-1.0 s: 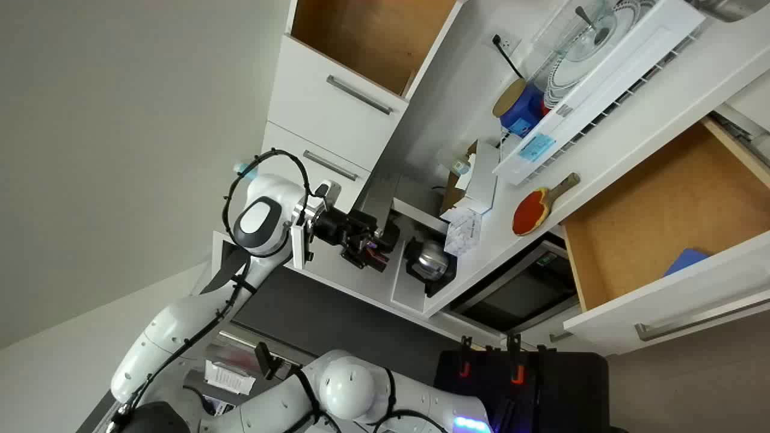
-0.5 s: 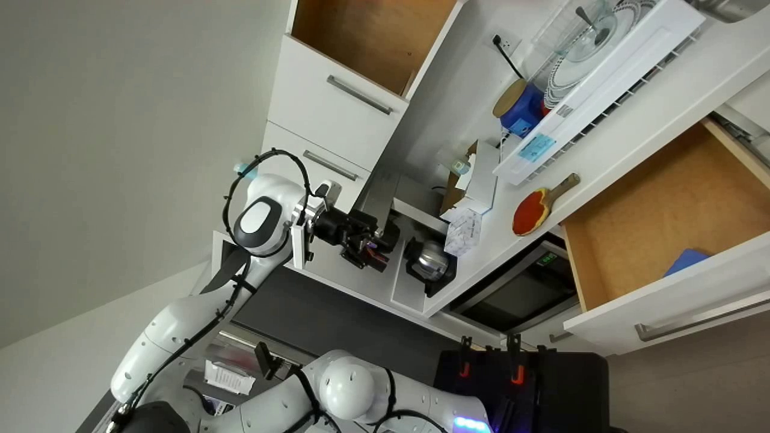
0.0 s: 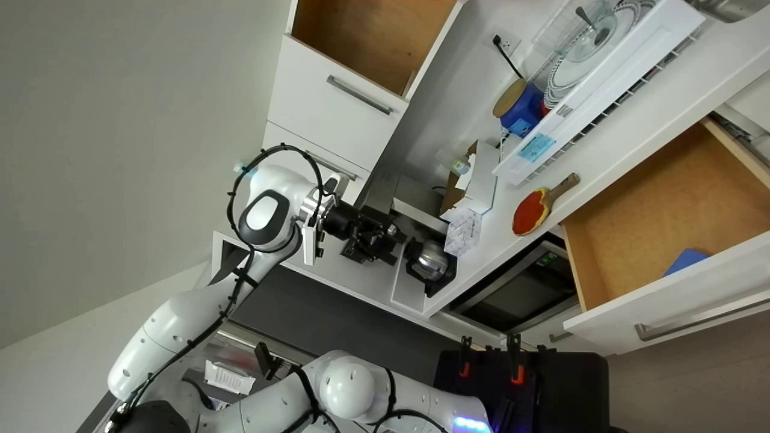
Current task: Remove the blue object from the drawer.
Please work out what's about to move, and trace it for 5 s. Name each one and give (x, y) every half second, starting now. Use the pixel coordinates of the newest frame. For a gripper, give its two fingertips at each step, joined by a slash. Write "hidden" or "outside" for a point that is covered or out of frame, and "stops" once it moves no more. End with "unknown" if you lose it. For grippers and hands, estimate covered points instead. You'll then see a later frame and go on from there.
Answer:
gripper: (405, 239)/(396, 260) (447, 225)/(433, 238) (487, 230)/(470, 228) (501, 238)/(484, 233) (524, 236)/(505, 224) (585, 252)/(565, 232) (636, 265)/(613, 239) (636, 263)/(613, 239) (646, 263)/(620, 241) (680, 265)/(651, 245) (701, 272)/(670, 253)

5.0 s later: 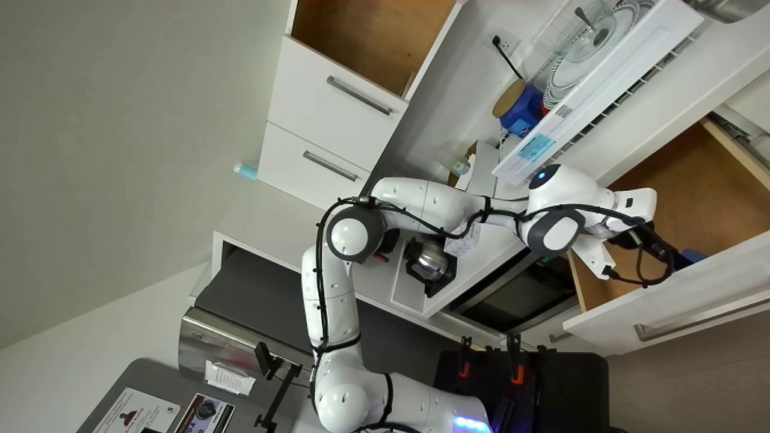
blue block: (688, 271) (688, 271) (687, 269) (686, 268) (664, 261) (619, 246) (554, 230) (491, 219) (467, 220) (469, 225) (479, 232)
gripper: (701, 272)/(670, 253) (709, 275)/(678, 257) (706, 270)/(685, 258) (707, 271)/(687, 258) (687, 262)/(669, 247) (634, 244)/(618, 230) (563, 226)/(550, 215) (493, 212)/(481, 208) (471, 211)/(459, 211) (473, 216)/(461, 219) (484, 222)/(472, 226)

